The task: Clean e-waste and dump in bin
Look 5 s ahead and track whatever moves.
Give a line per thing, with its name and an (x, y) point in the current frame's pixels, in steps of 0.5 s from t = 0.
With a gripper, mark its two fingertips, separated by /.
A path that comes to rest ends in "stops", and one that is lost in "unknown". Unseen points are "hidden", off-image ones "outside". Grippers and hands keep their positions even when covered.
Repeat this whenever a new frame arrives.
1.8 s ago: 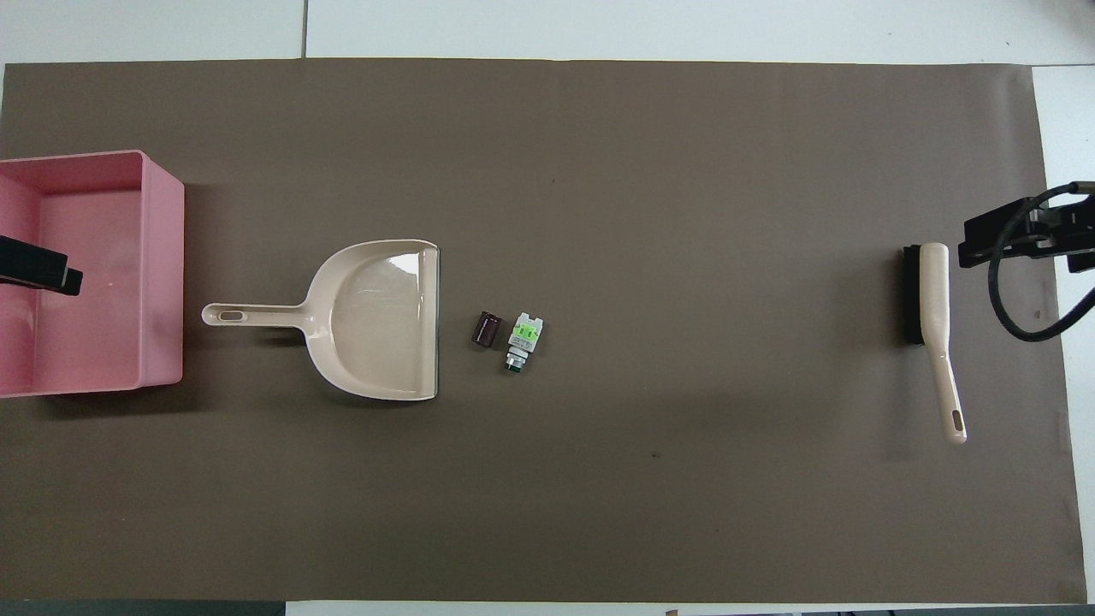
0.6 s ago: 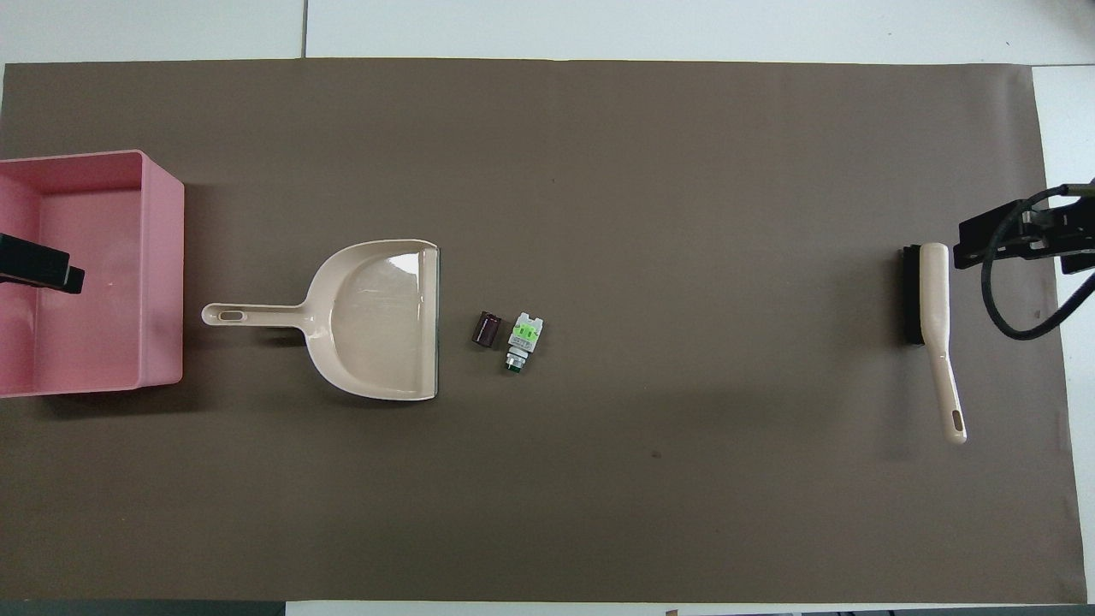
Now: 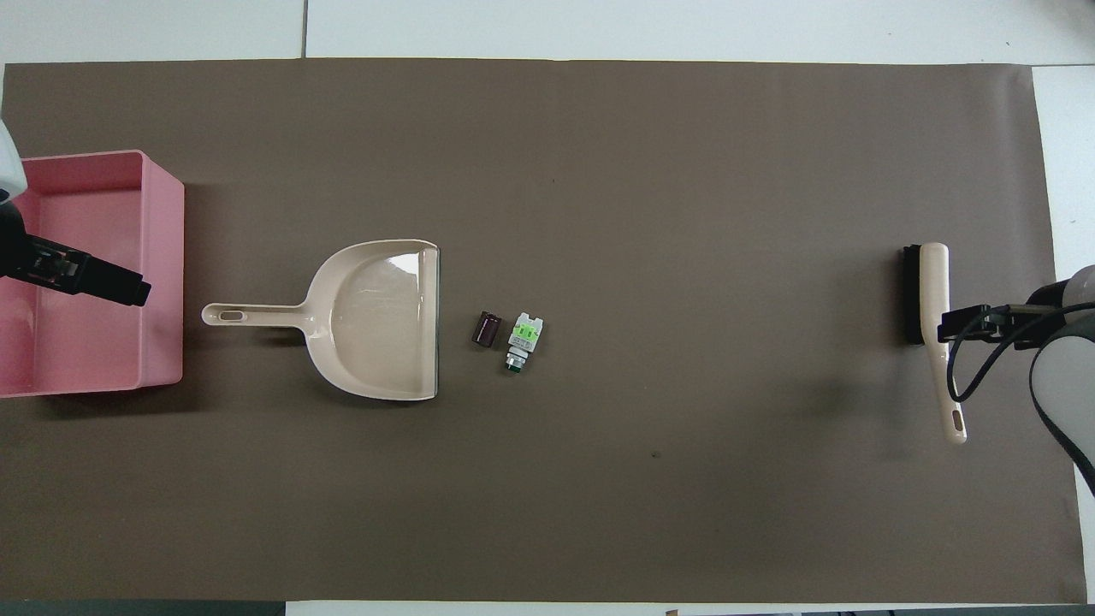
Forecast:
beige dustpan: (356, 320) (356, 320) (356, 320) (356, 320) (356, 320) (355, 308) (355, 298) (364, 313) (375, 325) stops
beige brush with black bristles: (933, 327) (933, 327) (933, 327) (936, 331) (899, 315) (795, 329) (687, 354) (621, 386) (560, 388) (499, 385) (429, 377)
dark cylindrical capacitor: (488, 329) (488, 329) (488, 329) (488, 329) (488, 329) (488, 329) (488, 329) (488, 329) (488, 329) (460, 319) (396, 294)
green and white push-button switch: (524, 341) (524, 341) (524, 341) (524, 341) (524, 341) (524, 341) (524, 341) (524, 341) (519, 341) (476, 339) (401, 333)
robot's left gripper: (130, 290)/(42, 268) (182, 304)/(126, 260) (242, 312)/(209, 257) (258, 324)/(246, 263) (268, 333)/(258, 273) (272, 334)/(263, 279) (272, 323)/(268, 300) (277, 321)/(277, 298) (289, 332)/(290, 308) stops
robot's right gripper: (1018, 337)/(945, 331) (986, 393)/(925, 377) (975, 388)/(920, 374) (945, 386)/(928, 382) (921, 373)/(903, 371) (800, 373)/(781, 373) (688, 418)/(668, 417) (632, 446)/(612, 444) (562, 434)/(544, 433) (499, 438)/(481, 437) (417, 436)/(399, 433)

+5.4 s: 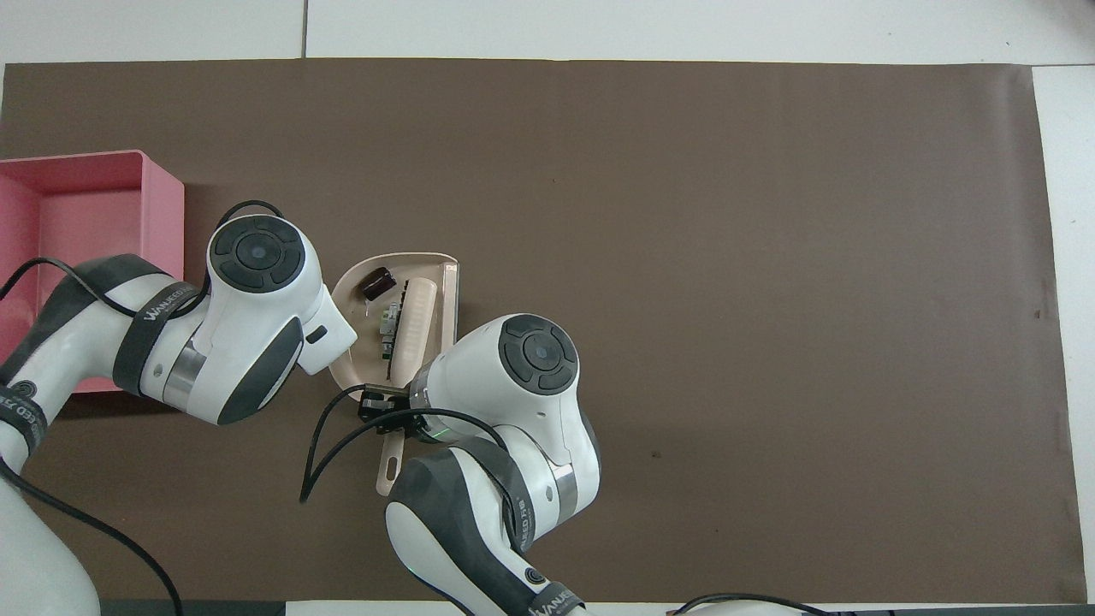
beige dustpan: (376, 332) (381, 337) (369, 318) (330, 289) (216, 253) (86, 251) (7, 261) (3, 265) hidden hidden hidden
beige brush with black bristles: (405, 375) (516, 354) (761, 271) (892, 259) (933, 299) (935, 312) (930, 317) stops
dark cylindrical capacitor: (376, 282) (386, 290) (375, 269) (337, 239) (226, 202) (85, 200) (2, 204) hidden hidden hidden hidden
green and white push-button switch: (392, 330) (402, 333) (390, 315) (350, 287) (238, 253) (98, 251) (15, 255) hidden (138, 346) (142, 358) (142, 358)
robot's left gripper: (288, 334)/(291, 311) (299, 339)/(301, 317) (285, 317)/(287, 294) (243, 300)/(246, 276) (129, 269)/(131, 243) outside outside outside outside outside outside
robot's right gripper: (403, 430)/(384, 427) (519, 411)/(498, 408) (778, 327)/(756, 325) (918, 320)/(897, 322) (961, 360)/(942, 359) (950, 370)/(932, 367) (948, 374)/(930, 373) (955, 372)/(920, 371) (983, 293)/(915, 298) (1048, 257)/(965, 254) (1083, 270)/(982, 251)

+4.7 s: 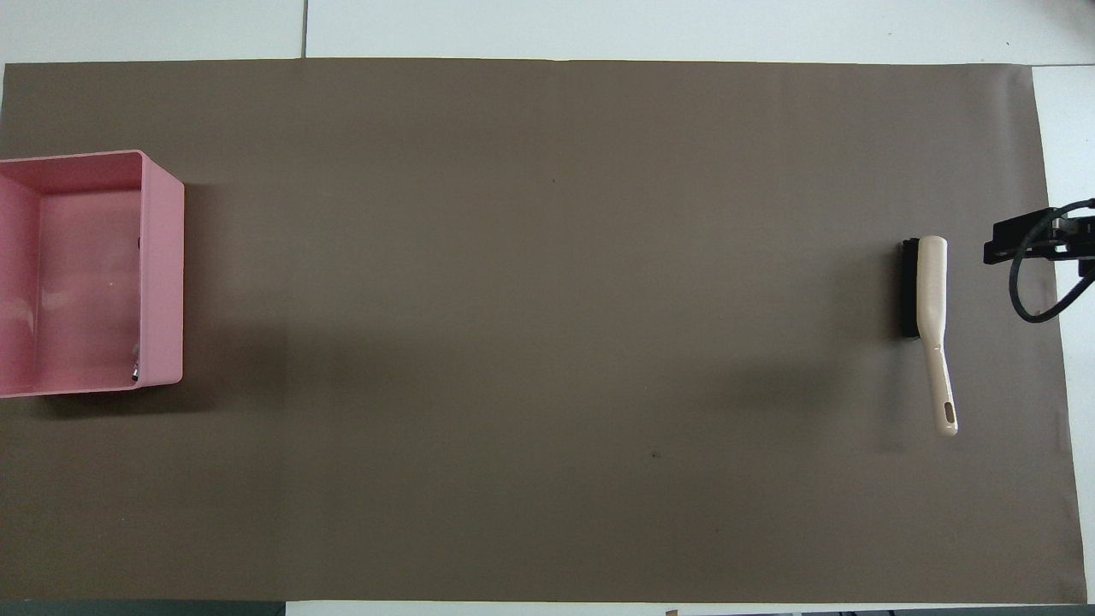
beige dustpan: hidden hidden (5, 236) (67, 246) (242, 268) (323, 284) (377, 288) (387, 284) stops
robot's left gripper: outside outside outside outside (137, 262)/(141, 236) (259, 276)/(264, 252) (297, 279)/(300, 257) (305, 278)/(308, 257) (307, 283)/(308, 262) (298, 299)/(299, 242) (248, 298)/(239, 235)
robot's right gripper: (1086, 264)/(995, 252) (1080, 269)/(980, 251) (1074, 267)/(974, 250) (1047, 265)/(948, 253) (1046, 266)/(946, 255) (1051, 267)/(951, 255) (1061, 281)/(959, 268) (1078, 295)/(974, 280) (1076, 280)/(973, 266) stops

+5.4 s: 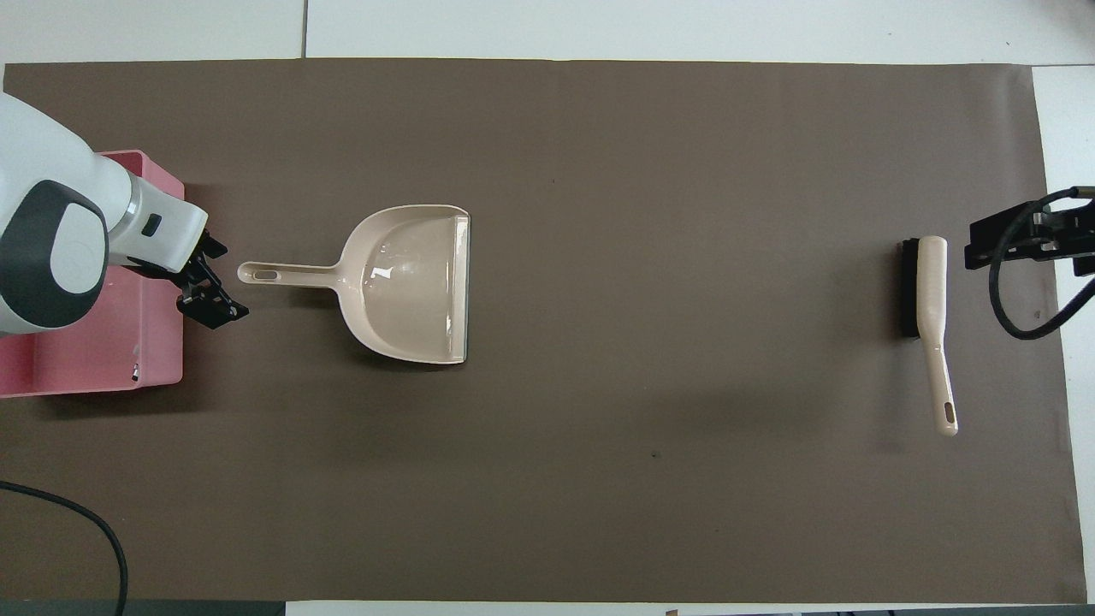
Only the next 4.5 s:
robot's left gripper: (233, 308)/(213, 251) (226, 304)/(184, 263) (197, 286)/(139, 249) (87, 302)/(2, 275) (64, 315)/outside (64, 308)/outside (65, 306)/outside (74, 293)/outside (60, 283)/outside unknown

